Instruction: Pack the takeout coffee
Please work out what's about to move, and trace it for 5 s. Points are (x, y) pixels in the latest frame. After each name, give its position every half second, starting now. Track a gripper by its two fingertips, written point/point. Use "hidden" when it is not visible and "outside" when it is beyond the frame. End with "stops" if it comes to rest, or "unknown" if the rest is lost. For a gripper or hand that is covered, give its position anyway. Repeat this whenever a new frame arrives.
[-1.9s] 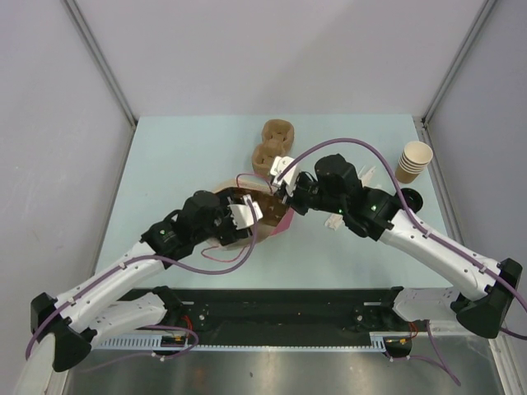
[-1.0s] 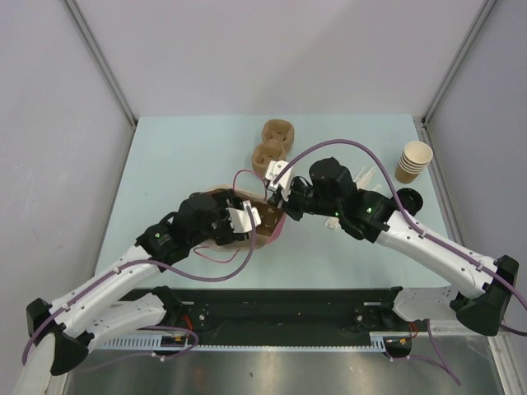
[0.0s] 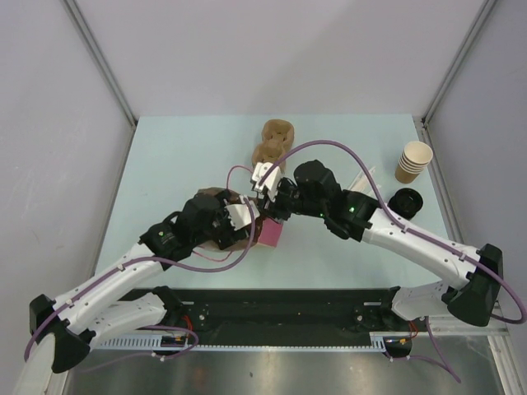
tan and pink paper bag: (241, 219) (240, 220) (240, 218) (241, 216) (242, 214) (243, 212) (251, 206) (256, 203) stops
robot's left gripper: (226, 206)/(238, 230) (223, 208)/(237, 232) (216, 205)/(236, 223) (213, 204)/(235, 219) (215, 207)/(237, 218) (220, 204)/(241, 215) (227, 196)/(248, 207) (233, 191)/(254, 202) (236, 189)/(256, 200) (231, 190)/(254, 202) (229, 186)/(252, 199)
robot's right gripper: (255, 208)/(260, 194) (251, 203)/(253, 200) (251, 202)/(251, 202) (253, 196)/(253, 196) (252, 198)/(252, 198) (254, 198)/(254, 198) (264, 187)/(264, 187) (270, 178)/(270, 178) (273, 174)/(273, 174) stops

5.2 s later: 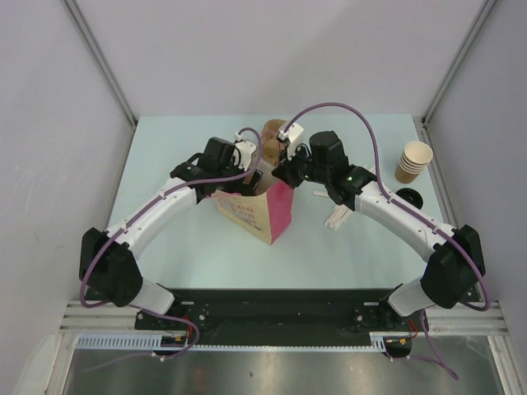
white wrapped straw: (350, 199) (350, 199) (350, 199) (350, 199) (350, 199) (350, 199) (350, 199) (351, 201) (355, 196) (351, 154) (307, 106)
robot's left gripper: (229, 184)/(252, 197) (229, 167)/(254, 181) (225, 141)/(252, 152) (207, 121)/(236, 128) (201, 120)/(230, 127) (184, 119)/(213, 122) (182, 127)/(208, 128) (184, 132)/(210, 133) (185, 132)/(211, 133) (182, 127)/(209, 129) (176, 124)/(203, 127)
robot's right gripper: (273, 173)/(273, 173) (275, 171)/(275, 171) (279, 166)/(279, 166) (280, 160)/(283, 157) (272, 146)/(292, 126) (322, 151)/(337, 132) (327, 193)/(332, 182) (329, 202)/(333, 193) (332, 198)/(332, 198) (337, 138)/(337, 138) (306, 72)/(306, 72)

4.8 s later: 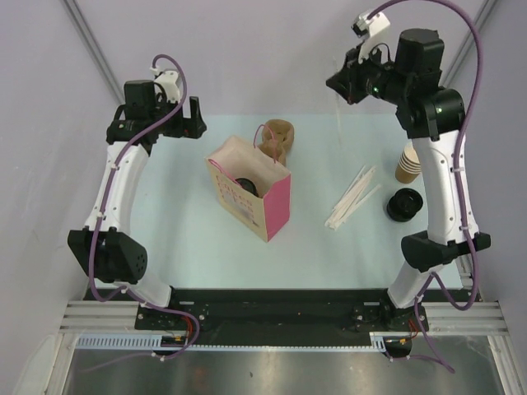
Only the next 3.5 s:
white wrapped straw: (338, 103) (253, 119) (242, 155) (253, 177) (256, 183) (246, 187) stops
robot's left gripper: (177, 124)/(205, 127) (176, 135)/(203, 137) (180, 142)/(206, 143) (182, 146)/(207, 146) (181, 148)/(207, 148) (180, 148)/(206, 147) (169, 127)/(196, 128) (172, 169)/(196, 171)
robot's right gripper: (327, 81)/(327, 81) (234, 105)/(234, 105) (228, 137)/(228, 137) (244, 169)/(244, 169) (243, 173)/(246, 170) (225, 163)/(241, 146) (254, 116)/(278, 96) (347, 152)/(376, 145)

